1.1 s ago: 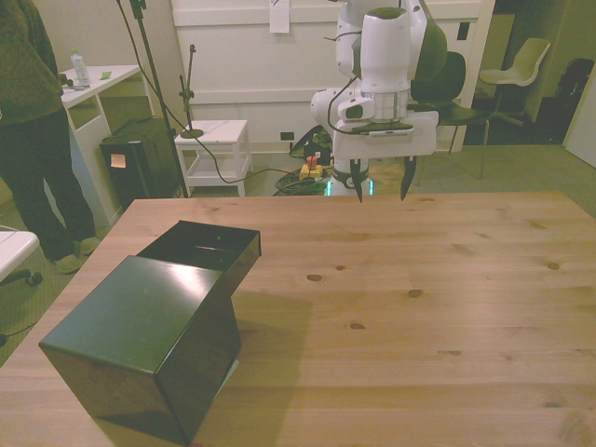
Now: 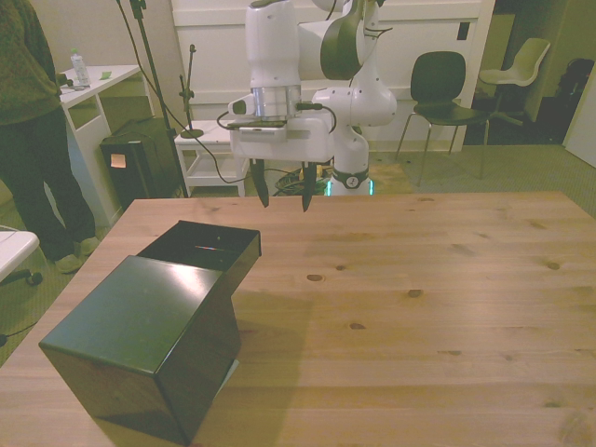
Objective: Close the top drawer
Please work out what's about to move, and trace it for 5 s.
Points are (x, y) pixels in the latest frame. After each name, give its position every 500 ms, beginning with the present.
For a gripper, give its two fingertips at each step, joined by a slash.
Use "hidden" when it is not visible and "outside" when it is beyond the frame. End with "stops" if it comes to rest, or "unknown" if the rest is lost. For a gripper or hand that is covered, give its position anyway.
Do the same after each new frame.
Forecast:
black plastic drawer: (197, 261) (197, 261) (197, 261) (197, 261) (197, 261) (195, 262) (188, 268) (173, 285) (162, 299) hidden hidden
gripper: (270, 202)/(306, 206) (247, 233)/(285, 241) (239, 239)/(275, 249) (247, 241)/(265, 246) (252, 242)/(257, 244) (247, 245)/(248, 245) (234, 244)/(234, 244) (219, 253)/(219, 253) (203, 269)/(203, 269) (198, 277)/(198, 277) (234, 272)/(234, 272)

